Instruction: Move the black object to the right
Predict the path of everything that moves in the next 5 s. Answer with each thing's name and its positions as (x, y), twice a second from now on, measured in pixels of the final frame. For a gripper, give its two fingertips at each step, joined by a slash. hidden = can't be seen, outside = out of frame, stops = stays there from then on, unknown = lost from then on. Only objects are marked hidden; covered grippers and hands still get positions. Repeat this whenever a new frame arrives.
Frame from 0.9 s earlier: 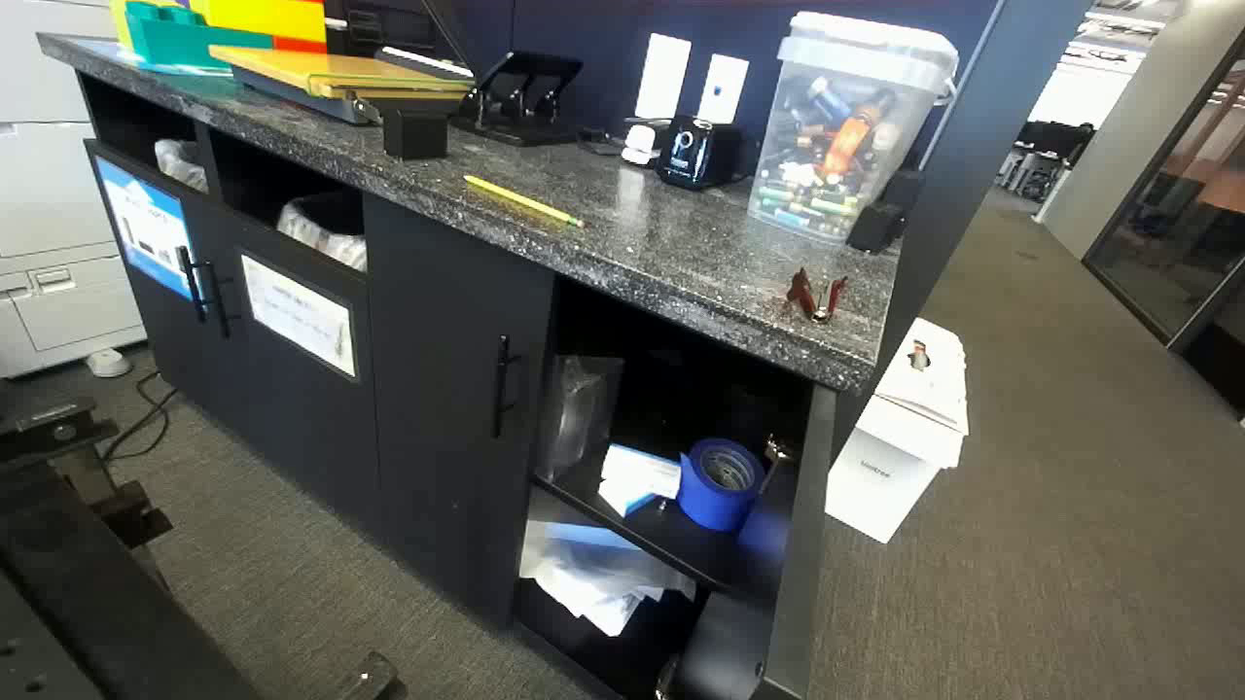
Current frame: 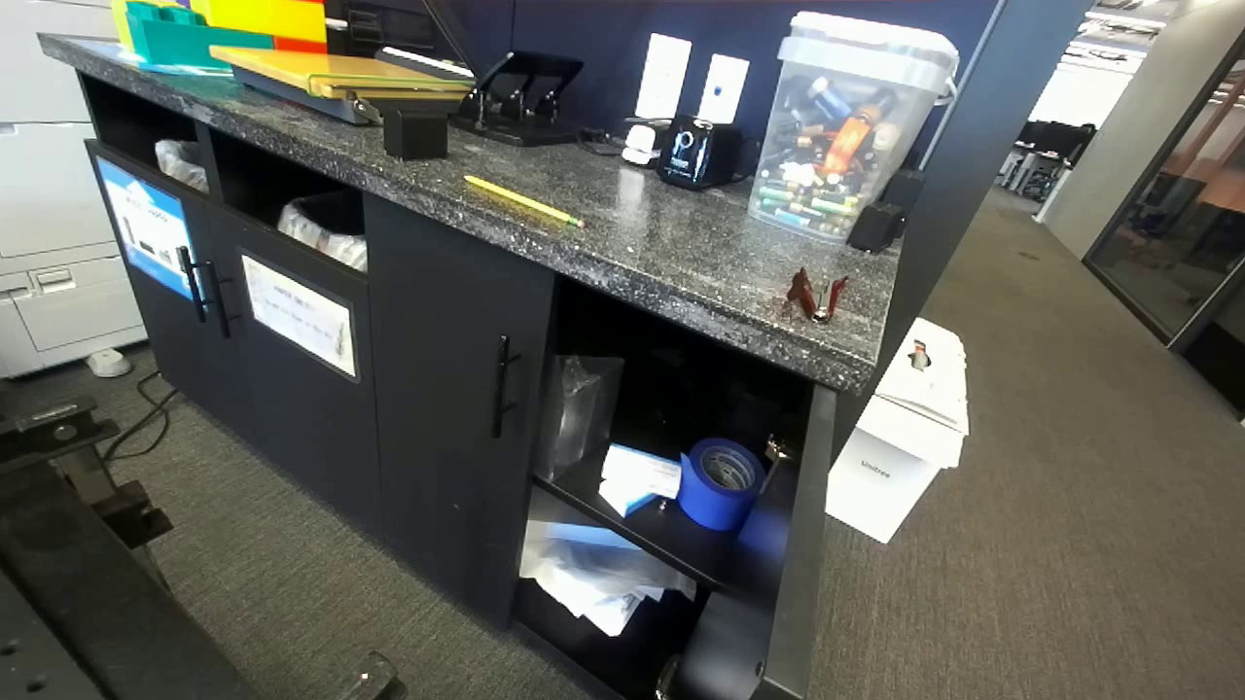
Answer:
black box: (414, 132) (414, 132) (414, 132) (414, 132) (414, 132) (414, 132) (422, 129) (437, 124) (480, 136) (568, 173) (656, 211)
robot gripper: outside outside outside (422, 80)/(375, 60) (418, 96)/(373, 78) (413, 114)/(371, 96) (419, 121)/(383, 106) (434, 118)/(407, 108) (479, 131)/(457, 123) (566, 166)/(543, 158) (654, 201)/(629, 193)

